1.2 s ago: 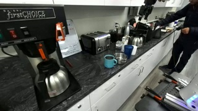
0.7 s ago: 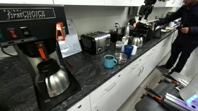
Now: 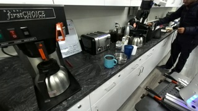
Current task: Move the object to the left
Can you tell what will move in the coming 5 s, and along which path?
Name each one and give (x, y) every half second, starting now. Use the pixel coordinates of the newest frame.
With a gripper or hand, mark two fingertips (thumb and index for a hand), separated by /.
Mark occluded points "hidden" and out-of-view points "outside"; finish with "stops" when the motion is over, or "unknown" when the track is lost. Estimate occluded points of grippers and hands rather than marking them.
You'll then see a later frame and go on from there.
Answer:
hand on the left: (148, 25)/(146, 24) (148, 24)/(146, 24) (149, 24)/(147, 24) (149, 25)/(147, 25) (150, 25)/(148, 25) (150, 26)/(148, 25) (150, 25)/(148, 25) (150, 25)/(148, 25) (152, 26)/(151, 26) (153, 26)/(152, 26) (152, 26)/(150, 26)
hand on the right: (179, 28)/(178, 30) (180, 29)/(179, 31) (180, 29)/(179, 31) (181, 29)/(179, 31) (181, 29)/(180, 31) (181, 29)/(180, 31) (181, 29)/(180, 31) (181, 29)/(180, 31) (182, 30)/(181, 31) (182, 29)/(181, 31) (181, 29)/(180, 30)
gripper: (142, 24)/(137, 24) (138, 25)/(134, 27) (138, 25)/(134, 27) (136, 27)/(132, 29) (127, 32)/(124, 35) (125, 36)/(121, 39) (125, 37)/(121, 39) (121, 39)/(118, 43) (120, 43)/(117, 47) (118, 45)/(116, 47) (118, 44)/(116, 46)

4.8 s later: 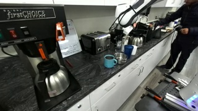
clear drinking glass: (118, 47) (117, 47) (111, 44) (104, 40) (98, 41) (94, 45) (93, 45) (91, 49) (89, 56) (89, 63) (90, 64)
hand on the left: (150, 26)/(149, 26) (153, 26)/(152, 26) (156, 27)/(154, 27) (153, 26)/(151, 26) (150, 25)/(148, 25) (148, 24)/(146, 24) (146, 24)/(144, 24) (147, 24)/(145, 24) (148, 23)/(146, 23) stops
hand on the right: (181, 29)/(180, 31) (180, 29)/(179, 30) (180, 28)/(179, 30) (180, 29)/(179, 30) (180, 28)/(178, 30) (178, 27)/(177, 29) (160, 24)/(158, 25) (159, 25)/(158, 25) (155, 27)/(153, 28) (150, 26)/(149, 26) (150, 25)/(148, 26)
gripper: (118, 44)/(116, 46) (117, 44)/(115, 46) (111, 40)/(109, 41) (105, 35)/(103, 36) (95, 33)/(94, 34) (93, 36)/(92, 38) (93, 36)/(93, 38) (89, 40)/(90, 43) (85, 48)/(87, 51) (85, 57)/(87, 61) (87, 60)/(90, 64)

